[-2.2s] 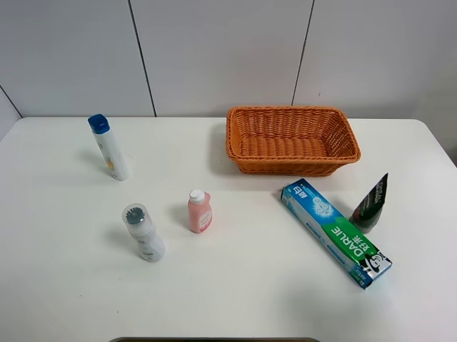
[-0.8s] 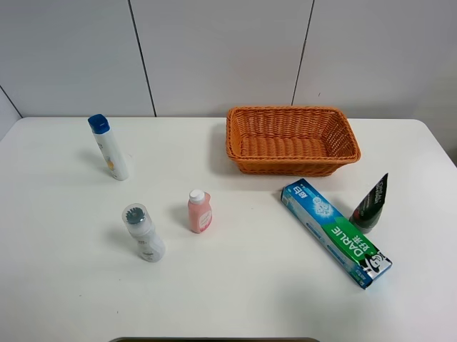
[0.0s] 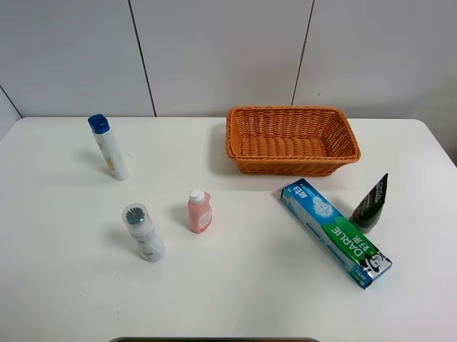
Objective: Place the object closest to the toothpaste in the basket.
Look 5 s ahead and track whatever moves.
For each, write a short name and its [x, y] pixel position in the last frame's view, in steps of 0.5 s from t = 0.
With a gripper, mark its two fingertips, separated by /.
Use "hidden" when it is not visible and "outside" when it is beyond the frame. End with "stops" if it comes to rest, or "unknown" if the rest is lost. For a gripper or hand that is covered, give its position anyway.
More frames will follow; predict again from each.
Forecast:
black cleanser tube: [371, 206] [371, 206] [371, 206] [371, 206] [371, 206] [371, 206] [371, 206] [371, 206] [371, 206] [378, 198] [390, 182]
black robot gripper: outside [405, 155]/[456, 185] [378, 169]/[438, 200] [367, 180]/[425, 208] [356, 190]/[411, 216] [345, 201]/[397, 224] [348, 206]/[392, 224] [355, 209]/[384, 221] [361, 211]/[378, 218] [367, 203]/[384, 211] [378, 188]/[395, 196]

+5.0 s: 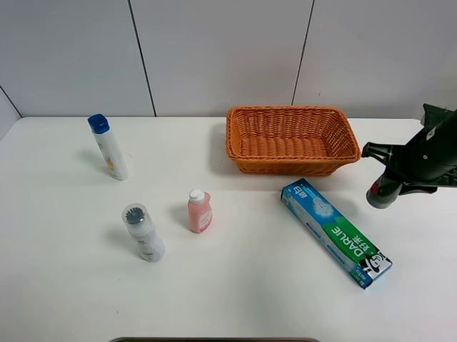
black cleanser tube: [391, 181] [386, 158] [377, 116] [354, 90] [320, 92] [303, 116] [298, 128] [295, 135] [292, 133] stops
black robot gripper: [379, 187]/[396, 195] [373, 163]/[390, 171] [365, 122]/[381, 129] [344, 98]/[358, 103] [313, 102]/[324, 104] [297, 129]/[307, 128] [293, 141]/[302, 139] [290, 148]/[299, 145] [282, 146]/[305, 140] [275, 142]/[312, 136] [278, 126]/[319, 120]

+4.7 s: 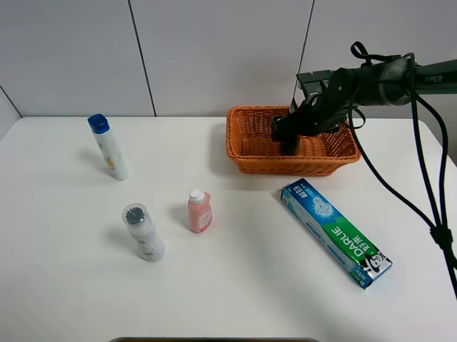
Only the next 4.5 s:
black robot gripper: [274, 140]/[313, 135] [287, 110]/[332, 105] [327, 53]/[388, 46] [369, 16]/[446, 6] outside outside outside outside outside outside

